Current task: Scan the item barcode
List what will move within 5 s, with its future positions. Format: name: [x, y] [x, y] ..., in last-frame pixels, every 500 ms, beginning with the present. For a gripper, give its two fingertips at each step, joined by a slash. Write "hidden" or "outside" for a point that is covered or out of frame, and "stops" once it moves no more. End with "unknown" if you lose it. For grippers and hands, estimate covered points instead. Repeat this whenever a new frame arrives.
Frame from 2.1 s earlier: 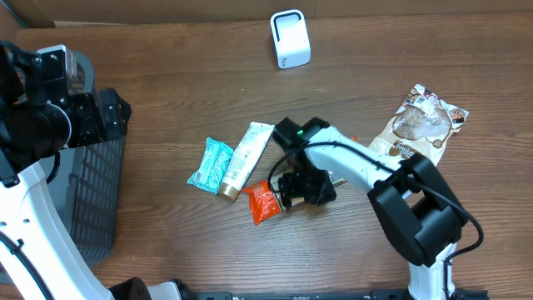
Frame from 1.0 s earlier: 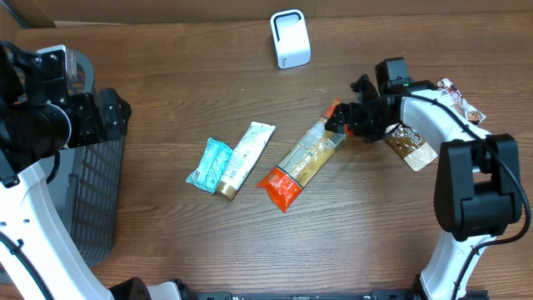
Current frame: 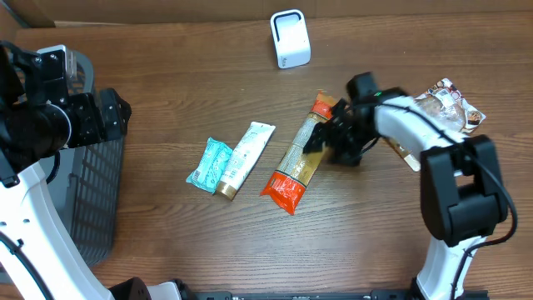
spaghetti pack with orange ends: [303, 153] [296, 151] [300, 156] [356, 163] [339, 171] [324, 172] [324, 172] [322, 172] [312, 169] [301, 165] [306, 169]
robot's right gripper: [306, 156]/[331, 164] [297, 159]/[312, 164] [309, 166]/[312, 168] [360, 168]/[362, 168] [330, 182]/[346, 176] [301, 194]/[332, 181] [306, 180]/[340, 163] [318, 183]/[343, 170] [327, 179]/[332, 176] [300, 174]/[305, 172] [306, 177]/[326, 170]

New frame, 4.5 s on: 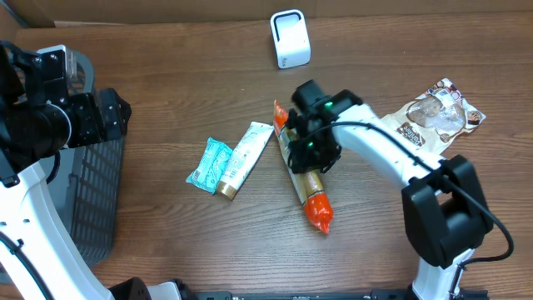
spaghetti pack with orange ends: [301, 165] [306, 169] [310, 171] [310, 171] [309, 171] [308, 164] [308, 156] [307, 141] [310, 89] [325, 33] [317, 32]
robot's right gripper: [300, 174]/[305, 172] [306, 177]/[326, 170] [307, 185]/[327, 178] [303, 188]/[327, 177] [312, 190]/[325, 184] [315, 187]/[318, 186] [313, 169]/[314, 169] [308, 166]/[309, 165] [311, 110]/[314, 109] [338, 31]/[341, 29] [331, 28]/[333, 26]

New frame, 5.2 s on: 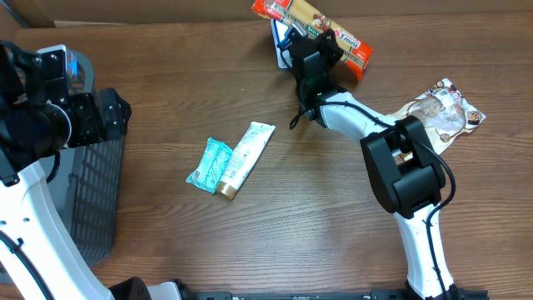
spaghetti pack with orange ends: [314, 32] [328, 32] [321, 35] [327, 29] [383, 49] [436, 93] [438, 118] [432, 125] stops
robot's right gripper: [331, 38]/[333, 35] [343, 39]/[344, 37] [337, 43]/[339, 40] [341, 48]/[343, 45] [373, 77]/[377, 76] [444, 103]/[446, 105] [426, 129]/[431, 135] [429, 116]/[448, 140] [328, 111]/[356, 116] [251, 144]/[279, 147] [238, 158]/[264, 160]

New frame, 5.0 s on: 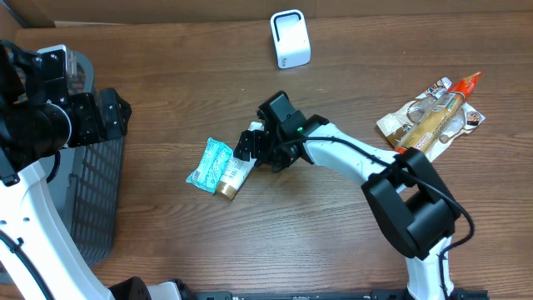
white tube with gold cap: [245, 160] [242, 160] [243, 174] [267, 183] [274, 182] [280, 180] [283, 178] [282, 171] [281, 164] stops
robot's right gripper: [238, 158]/[264, 160] [239, 157]/[256, 159] [247, 173]/[254, 172] [277, 174]/[288, 171] [279, 178]/[297, 173] [237, 206]/[261, 192] [267, 224]/[295, 210] [305, 183]/[335, 174] [293, 145]/[319, 142] [281, 164]/[309, 169] [277, 174]/[289, 176]

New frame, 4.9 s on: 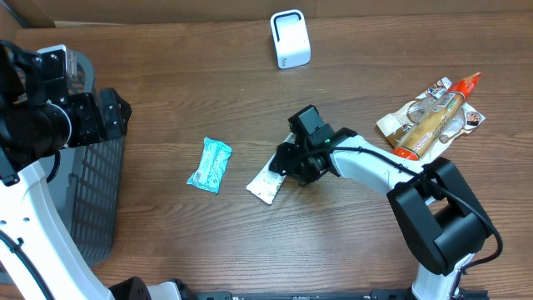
white tube with gold cap: [281, 164] [287, 172] [291, 171] [295, 170] [298, 166] [297, 151] [292, 138] [296, 91] [300, 45] [307, 22] [313, 24]
robot's right gripper: [274, 172]/[291, 176] [286, 184]/[291, 184] [292, 177]/[302, 174] [296, 175]/[297, 175] [298, 182]/[299, 182] [297, 157]/[297, 157] [291, 148]/[292, 147] [305, 53]/[306, 53] [312, 11]/[313, 10] [314, 31]/[315, 30] [323, 29]/[323, 28]

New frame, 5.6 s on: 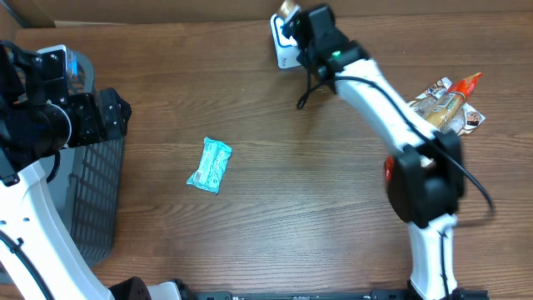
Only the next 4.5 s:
white tube with gold cap: [312, 25] [387, 54] [455, 111] [457, 145] [459, 153] stops
small teal packet: [210, 165] [210, 165] [210, 165] [210, 165] [210, 165] [210, 165] [210, 165] [208, 166] [234, 163] [264, 160]
robot's right gripper: [323, 43]/[323, 42] [392, 67]/[394, 67] [456, 125]/[458, 126] [451, 144]/[452, 145] [437, 138]/[465, 153] [311, 104]/[343, 103] [226, 156]/[249, 138] [218, 158]/[229, 149] [243, 161]/[244, 161] [283, 155]/[292, 155]

